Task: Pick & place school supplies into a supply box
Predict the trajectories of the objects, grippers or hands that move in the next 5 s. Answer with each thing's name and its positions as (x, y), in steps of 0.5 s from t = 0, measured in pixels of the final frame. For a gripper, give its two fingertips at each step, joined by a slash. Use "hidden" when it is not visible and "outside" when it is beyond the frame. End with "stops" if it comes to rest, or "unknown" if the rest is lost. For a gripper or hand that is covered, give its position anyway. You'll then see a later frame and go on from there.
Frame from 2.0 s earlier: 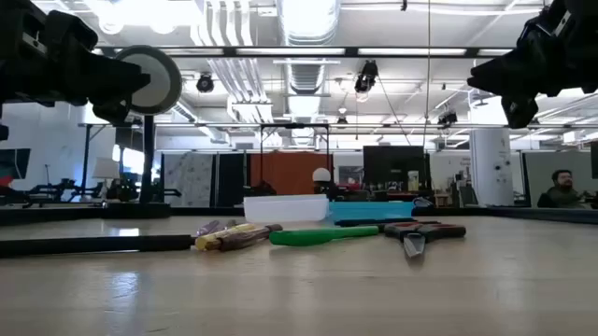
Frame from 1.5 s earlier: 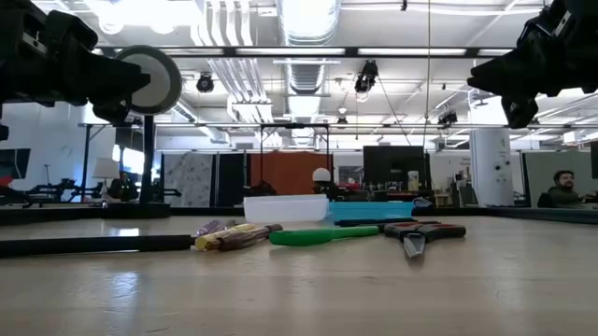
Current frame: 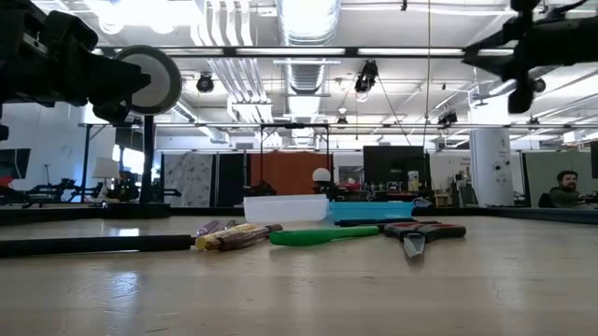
red and grey scissors: (422, 235) (422, 235) (422, 235) (422, 235) (422, 235) (422, 235) (422, 235) (422, 235) (422, 235) (422, 235) (407, 234)
thin dark pen: (411, 224) (411, 224) (411, 224) (411, 224) (400, 214) (322, 173) hidden hidden hidden hidden hidden
robot's right gripper: (458, 54)/(459, 60) (434, 145)/(447, 158) (433, 200)/(427, 199) (432, 238)/(419, 234) (424, 226)/(423, 226) (310, 121)/(311, 122) (268, 181)/(272, 186) (308, 134)/(315, 145) (454, 159)/(422, 161) (444, 215)/(414, 211) (421, 204)/(395, 201)

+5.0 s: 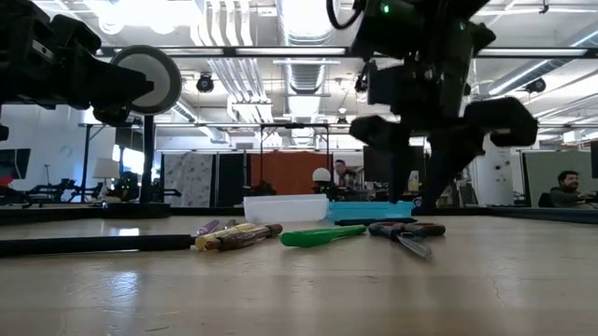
red and grey scissors: (407, 234) (407, 234) (408, 234) (445, 198) (352, 139) (311, 147) (291, 173) (285, 198) hidden hidden hidden
robot's right gripper: (421, 204)/(395, 201) (417, 228)/(392, 223) (432, 251)/(414, 249) (466, 215)/(461, 215) (342, 124)/(345, 128) (295, 169)/(299, 173) (301, 191)/(307, 196) (306, 187)/(321, 197) (275, 173)/(288, 181) (276, 195)/(283, 197) (323, 160)/(323, 164)

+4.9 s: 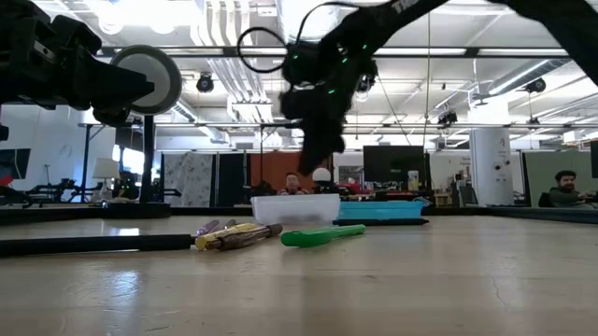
black pen: (380, 222) (380, 222) (380, 222) (383, 222) (387, 223) (391, 223) (363, 206) (314, 177) hidden hidden hidden
robot's left gripper: (150, 97)/(144, 92) (150, 97)/(144, 92) (150, 97)/(144, 92) (150, 97)/(144, 92) (150, 97)/(144, 92) (150, 97)/(144, 92) (150, 97)/(144, 92) (150, 97)/(144, 92) (150, 97)/(144, 92) (156, 59)/(152, 48) (149, 36)/(146, 25)
robot's right gripper: (303, 169)/(306, 172) (410, 150)/(398, 157) (409, 197)/(399, 195) (405, 219)/(396, 216) (409, 233)/(402, 229) (411, 234)/(411, 234) (425, 173)/(425, 173) (312, 153)/(312, 154) (312, 186)/(319, 191) (306, 152)/(321, 163) (332, 161)/(346, 169)

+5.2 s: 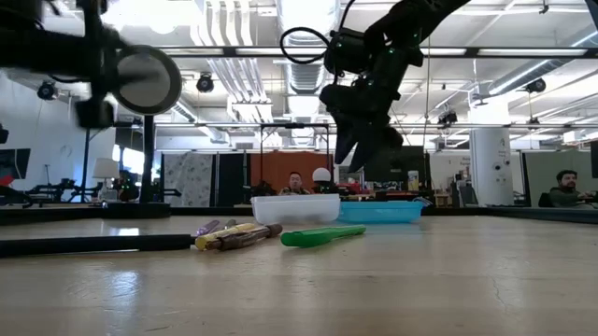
long black marker: (93, 245) (93, 245) (93, 245) (94, 245) (108, 223) (135, 177) (251, 127) (297, 136) (320, 153) (326, 151) hidden
robot's left gripper: (162, 86)/(163, 74) (119, 74)/(117, 59) (96, 164)/(86, 156) (106, 254)/(101, 260) (108, 279)/(108, 280) (174, 182)/(175, 181) (258, 117)/(260, 116) (300, 126)/(301, 125) (325, 149)/(325, 148) (324, 157)/(324, 155) (294, 187)/(301, 181)
robot's right gripper: (339, 162)/(351, 170) (361, 164)/(368, 169) (365, 166)/(369, 169) (370, 168)/(373, 170) (373, 162)/(377, 164) (402, 141)/(409, 145) (431, 154)/(441, 160) (443, 163)/(454, 168) (440, 157)/(452, 162) stops

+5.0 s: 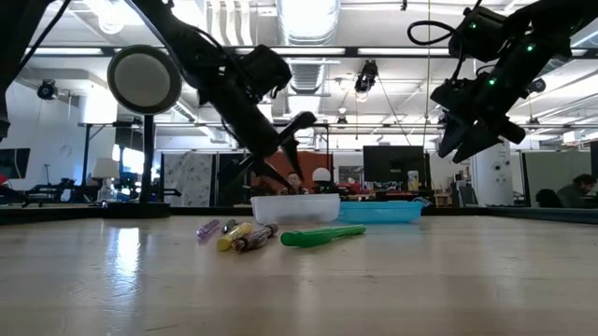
purple pen: (207, 229) (207, 229) (207, 229) (200, 228) (192, 227) hidden hidden hidden hidden hidden hidden
robot's left gripper: (294, 187)/(301, 181) (241, 187)/(257, 182) (199, 211)/(220, 207) (201, 235)/(222, 232) (197, 237)/(199, 236) (254, 155)/(255, 154) (284, 183)/(287, 181) (291, 150)/(303, 144) (233, 160)/(244, 151) (217, 138)/(227, 125) (210, 139)/(221, 127)
robot's right gripper: (441, 157)/(453, 161) (442, 157)/(454, 162) (443, 165)/(455, 168) (444, 166)/(455, 169) (444, 166)/(455, 169) (442, 164)/(453, 166) (436, 161)/(448, 164) (440, 157)/(438, 162) (429, 147)/(416, 153) (391, 190)/(368, 188) (365, 232)/(342, 226)

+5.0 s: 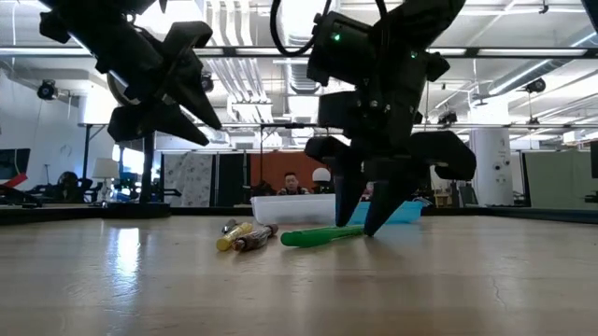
green pen: (321, 235) (325, 233) (318, 138) hidden hidden hidden hidden hidden hidden hidden hidden
grey pen: (229, 227) (229, 227) (229, 227) (229, 227) (229, 227) (215, 226) (202, 225) (231, 156) (269, 149) hidden hidden
yellow pen: (235, 236) (220, 235) stops
robot's left gripper: (210, 139)/(221, 127) (211, 139)/(221, 127) (201, 152)/(211, 142) (201, 193)/(215, 184) (227, 218)/(245, 207) (226, 239)/(245, 235) (222, 237)/(223, 236) (254, 130)/(255, 130) (270, 158)/(270, 158) (226, 165)/(230, 164) (195, 157)/(202, 154)
robot's right gripper: (365, 232)/(342, 226) (382, 236)/(381, 236) (336, 146)/(336, 147) (302, 167)/(311, 175) (344, 158)/(362, 163) (365, 178)/(383, 180) (401, 170)/(417, 172) (418, 160)/(435, 164) (458, 175)/(454, 180) (459, 168)/(430, 168) (444, 235)/(415, 228)

